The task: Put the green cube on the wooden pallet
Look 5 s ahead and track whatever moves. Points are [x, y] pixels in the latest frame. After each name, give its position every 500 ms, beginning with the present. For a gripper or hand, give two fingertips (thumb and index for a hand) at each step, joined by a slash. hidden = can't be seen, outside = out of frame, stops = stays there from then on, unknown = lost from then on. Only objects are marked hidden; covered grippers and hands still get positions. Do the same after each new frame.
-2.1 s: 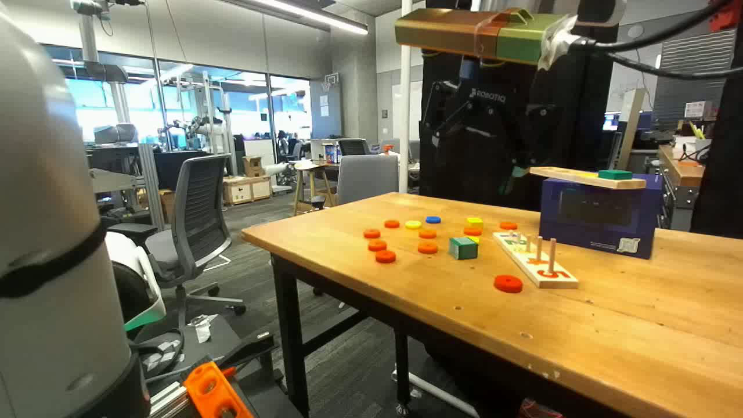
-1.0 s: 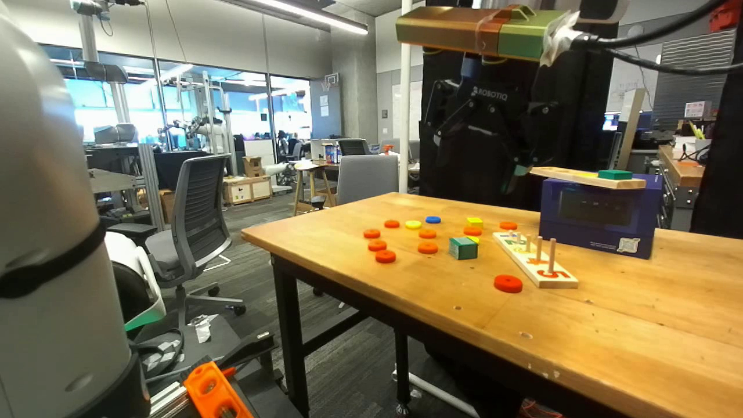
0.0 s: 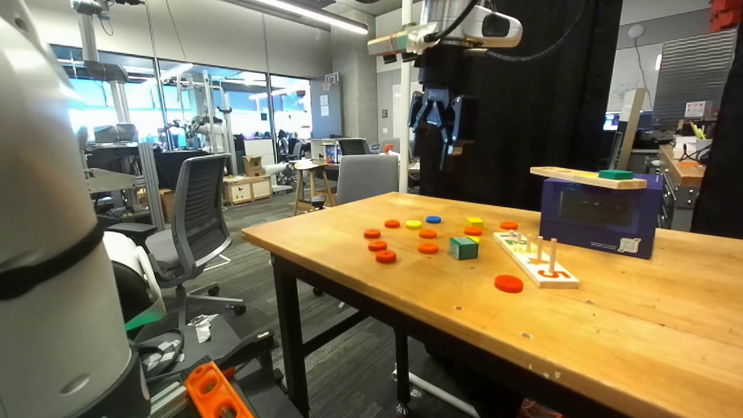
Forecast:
green cube: [463, 247] [463, 247] [463, 247] [463, 247] [463, 247] [463, 247] [466, 248] [472, 223] [479, 181] [489, 122] [508, 103]
gripper: [448, 170]/[420, 158] [475, 190]/[449, 183] [478, 204]/[454, 196] [474, 227]/[451, 216] [476, 245]/[452, 232] [481, 255]/[456, 241] [477, 256]/[464, 248] [481, 248]/[468, 241] [491, 194]/[476, 192] [502, 112]/[485, 120] [525, 88]/[508, 100]

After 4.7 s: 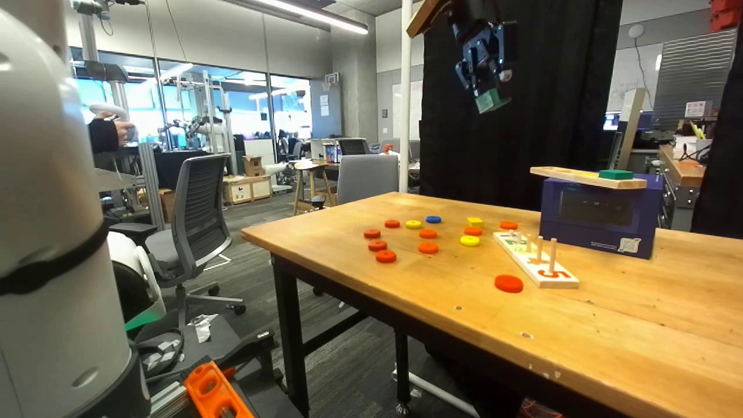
green cube: [492, 100] [515, 104] [532, 117] [543, 136] [569, 138] [563, 135] [556, 143] [551, 155] [556, 159] [562, 160] [563, 160]
operator's hand: [117, 117]/[132, 124] [127, 135]/[142, 140] [137, 152]/[151, 155] [149, 163]/[163, 168] [156, 163]/[171, 167] [156, 161]/[171, 166] [152, 171]/[167, 175] [152, 179]/[166, 182] [155, 179]/[169, 182] [159, 179]/[173, 182] [164, 181]/[178, 183]
gripper: [508, 96]/[491, 106] [532, 91]/[516, 103] [545, 112]/[529, 123] [557, 131]/[541, 142] [585, 131]/[566, 143] [580, 130]/[561, 140] [569, 138]/[551, 144] [565, 156]/[547, 160] [570, 163]/[551, 167] [578, 160]/[559, 163] [577, 160]/[558, 164]

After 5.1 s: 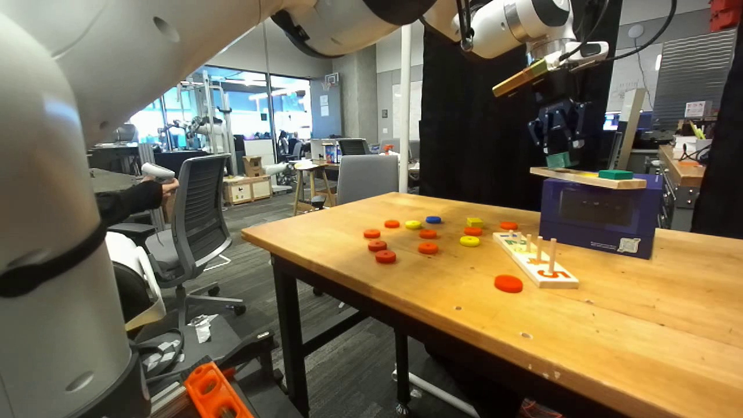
operator's hand: [165, 181]/[179, 183] [169, 182]/[183, 185] [172, 182]/[186, 185] [175, 183]/[189, 184] [175, 181]/[191, 179] [164, 172]/[182, 171] [154, 166]/[174, 166] [147, 175]/[167, 181] [138, 189]/[157, 201] [135, 195]/[153, 208] [137, 194]/[153, 210]
gripper: [577, 160]/[559, 164] [584, 160]/[564, 163] [585, 161]/[566, 164] [584, 162]/[565, 166] [589, 158]/[559, 164] [595, 148]/[557, 156] [595, 139]/[557, 142] [587, 132]/[555, 122] [584, 142]/[558, 125] [588, 163]/[565, 142] [584, 172]/[563, 150]

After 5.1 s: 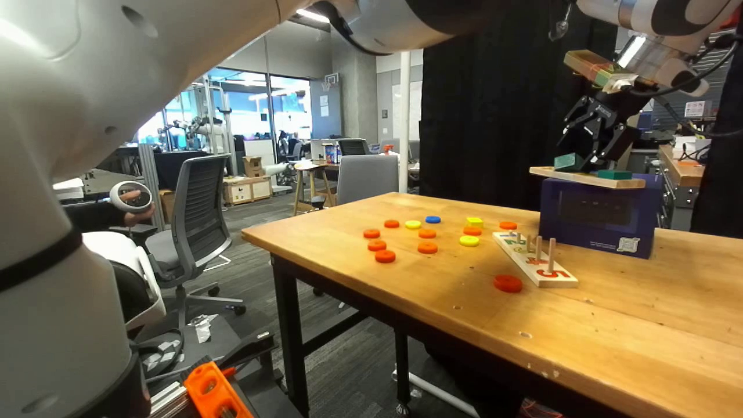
operator's hand: [137, 194]/[153, 210] [139, 189]/[155, 203] [140, 184]/[156, 196] [142, 179]/[158, 189] [146, 180]/[161, 187] [150, 181]/[165, 185] [151, 179]/[165, 182] [145, 178]/[160, 180] [138, 178]/[153, 180] [131, 174]/[148, 175] [122, 168]/[141, 168]
gripper: [584, 173]/[563, 150] [576, 172]/[564, 158] [574, 167]/[567, 158] [574, 159]/[566, 151] [580, 164]/[569, 158] [583, 163]/[571, 159] [586, 162]/[573, 159] [589, 162]/[575, 161] [588, 160]/[573, 161] [585, 160]/[569, 162] [590, 155]/[558, 159]

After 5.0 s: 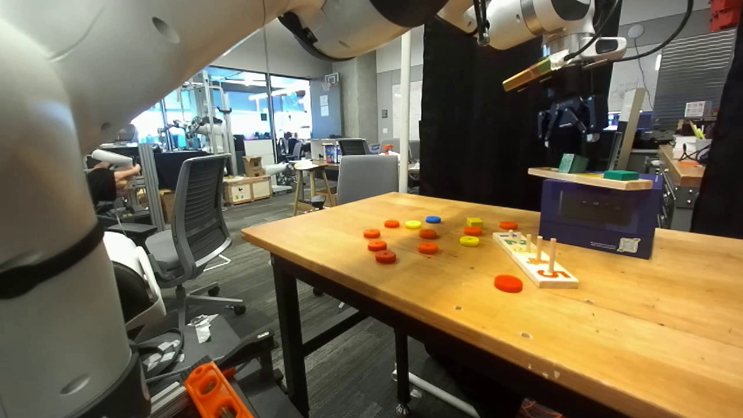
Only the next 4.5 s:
gripper: [590, 155]/[558, 159] [587, 130]/[554, 137] [572, 60]/[538, 78] [548, 33]/[514, 60] [536, 43]/[504, 68] [512, 90]/[484, 109] [452, 124]/[427, 136] [421, 129]/[379, 140] [418, 119]/[374, 132] [418, 119]/[373, 133]

